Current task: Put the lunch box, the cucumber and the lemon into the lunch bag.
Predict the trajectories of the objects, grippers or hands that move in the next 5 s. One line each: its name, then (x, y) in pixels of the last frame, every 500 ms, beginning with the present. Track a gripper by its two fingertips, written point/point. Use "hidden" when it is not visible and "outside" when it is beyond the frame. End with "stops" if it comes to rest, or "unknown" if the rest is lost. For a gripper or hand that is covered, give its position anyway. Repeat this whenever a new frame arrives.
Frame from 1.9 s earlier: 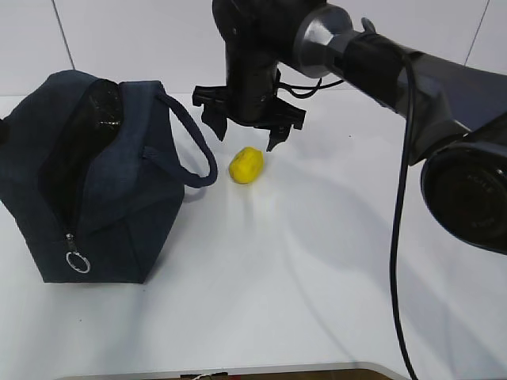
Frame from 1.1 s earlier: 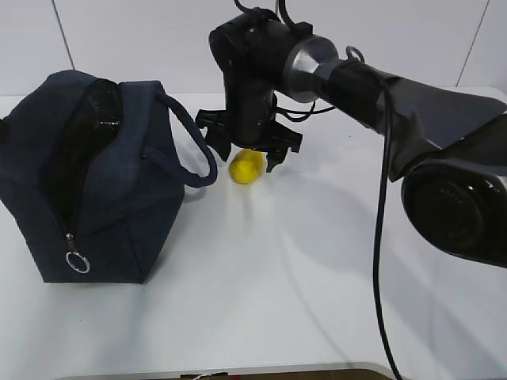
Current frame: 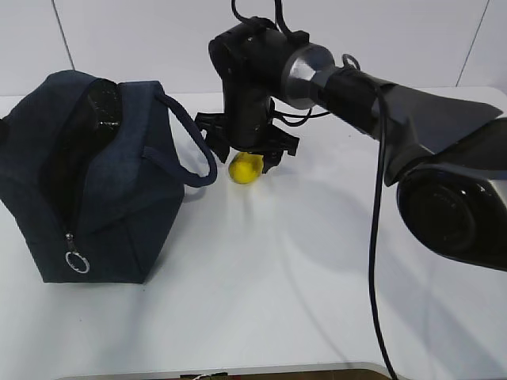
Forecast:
yellow lemon: (246, 165) (246, 165) (246, 165) (246, 167) (232, 131) (195, 89) (151, 59) (111, 77) (110, 134) hidden hidden
robot's left gripper: (7, 135)/(9, 134) (7, 135)/(9, 134) (7, 135)/(9, 134) (7, 134)/(8, 133) (7, 134)/(8, 133) (6, 134)/(8, 133) (9, 133)/(11, 132) (14, 127)/(16, 126) (18, 121)/(20, 119) (28, 119)/(30, 117) (28, 118)/(30, 117)
robot's right gripper: (227, 159)/(263, 168) (230, 160)/(260, 167) (233, 160)/(257, 166) (235, 161)/(256, 166) (226, 125)/(248, 128) (203, 91)/(228, 91) (139, 49)/(167, 59) (90, 49)/(121, 62) (100, 100)/(131, 110) (92, 108)/(132, 120) (85, 99)/(126, 107)

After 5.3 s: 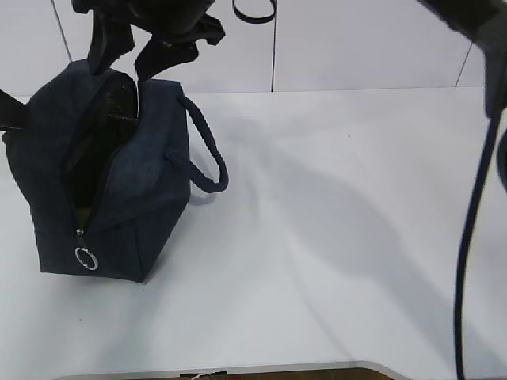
navy zippered lunch bag: (100, 170) (100, 170) (100, 170) (100, 170) (100, 170) (106, 169) (145, 160) (211, 144) (247, 145) (255, 161) (247, 159)
robot's left gripper: (28, 119)/(30, 118) (28, 119)/(30, 118) (28, 119)/(30, 118) (28, 120)/(29, 119) (28, 120)/(29, 119) (32, 120)/(34, 119) (82, 107)/(84, 107) (162, 95)/(164, 94) (199, 124)/(201, 124) (198, 123)/(200, 122) (194, 115)/(196, 115)
robot's right gripper: (97, 66)/(139, 72) (157, 138)/(195, 135) (144, 128)/(182, 131) (148, 124)/(179, 131) (148, 128)/(169, 133) (163, 131)/(164, 132) (202, 119)/(203, 119) (262, 88)/(263, 88) (289, 88)/(290, 88) (290, 104)/(291, 103) (284, 112)/(285, 112)

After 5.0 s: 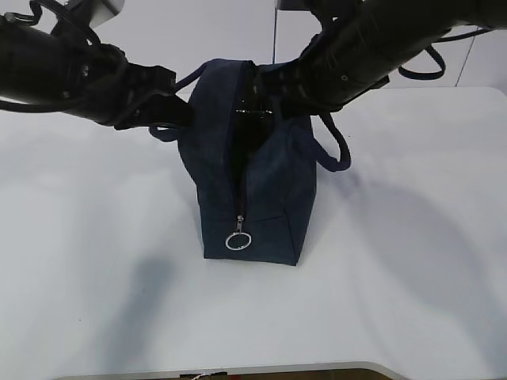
robot's left gripper: (195, 117)/(197, 117) (192, 114)/(194, 113) (192, 113)/(194, 113) (196, 126)/(198, 125) (197, 126)/(199, 125) (197, 126)/(199, 126) (197, 126)/(199, 126) (197, 126)/(199, 126) (197, 126)/(199, 126) (199, 129)/(201, 129) (200, 130)/(202, 129)
robot's right gripper: (284, 113)/(285, 113) (279, 101)/(280, 101) (277, 99)/(280, 99) (268, 92)/(298, 89) (295, 84)/(326, 76) (315, 177)/(344, 163) (298, 281)/(318, 254) (285, 293)/(298, 255) (263, 289)/(273, 255) (247, 265)/(257, 235) (237, 259)/(247, 231)

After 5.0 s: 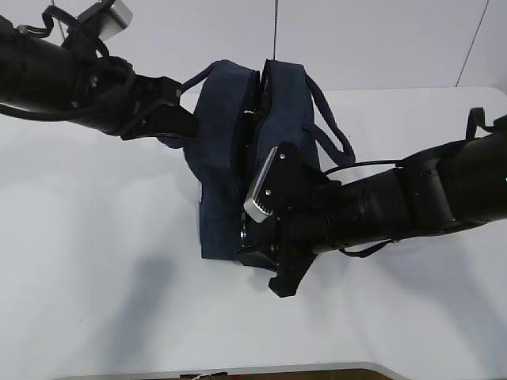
robot's left gripper: (200, 130)/(202, 129) (200, 130)/(202, 129) (200, 130)/(202, 130) (200, 130)/(202, 130) (200, 130)/(202, 130) (200, 130)/(202, 130) (201, 131)/(203, 131) (201, 131)/(203, 131) (201, 132)/(203, 132) (198, 135)/(208, 133) (193, 131)/(218, 132)
robot's right gripper: (237, 259)/(247, 231) (230, 259)/(240, 234) (224, 253)/(234, 231) (225, 250)/(231, 236) (225, 249)/(231, 236) (224, 247)/(231, 234) (230, 239)/(230, 238) (231, 232)/(231, 232) (239, 233)/(239, 233) (249, 250)/(249, 250) (259, 252)/(259, 251)

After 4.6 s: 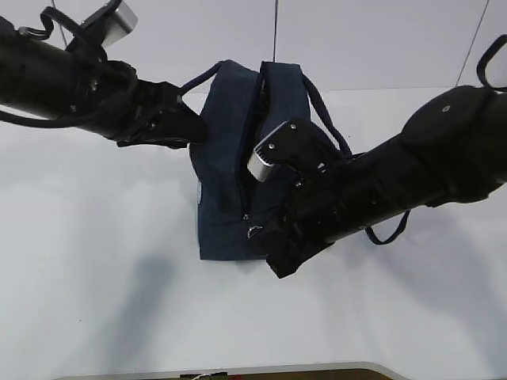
robot's left gripper: (197, 137)/(212, 134) (190, 117)/(214, 119) (177, 120)/(200, 130) (185, 171)/(204, 191) (204, 200)/(219, 223) (222, 183)/(236, 204) (229, 189)/(238, 202) (233, 195)/(234, 196) stops
robot's right gripper: (251, 249)/(252, 249) (260, 252)/(260, 252) (259, 254)/(259, 254) (255, 248)/(255, 248) (266, 257)/(266, 257) (266, 263)/(266, 263) (266, 264)/(267, 263) (274, 268)/(274, 268) (282, 260)/(282, 260) (281, 226)/(281, 226) (288, 198)/(289, 198)

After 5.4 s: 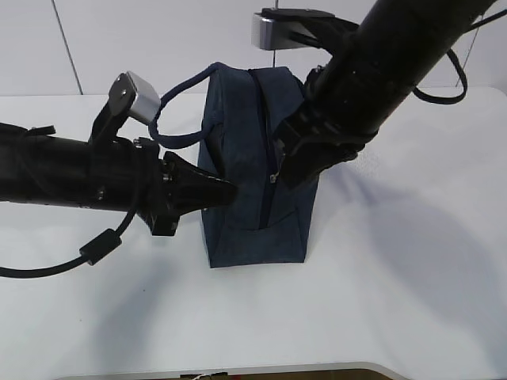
navy zippered lunch bag: (259, 165) (258, 167) (258, 167) (258, 167) (258, 167) (258, 167) (258, 168) (258, 168) (256, 167) (252, 166) (249, 165)
robot's left gripper: (234, 195)/(234, 195) (232, 202)/(232, 202) (232, 206)/(232, 206) (232, 206)/(232, 206) (231, 207)/(232, 207) (233, 209)/(233, 209) (231, 212)/(231, 212) (228, 215)/(228, 215) (224, 215)/(224, 215) (206, 207)/(206, 207) (192, 196)/(192, 196)
robot's right gripper: (286, 181)/(287, 181) (281, 158)/(281, 158) (270, 132)/(270, 132) (261, 120)/(262, 120) (273, 88)/(274, 88) (270, 64)/(270, 64) (257, 53)/(258, 53) (262, 53)/(262, 53) (271, 60)/(271, 60) (289, 63)/(290, 63) (291, 63)/(292, 63)

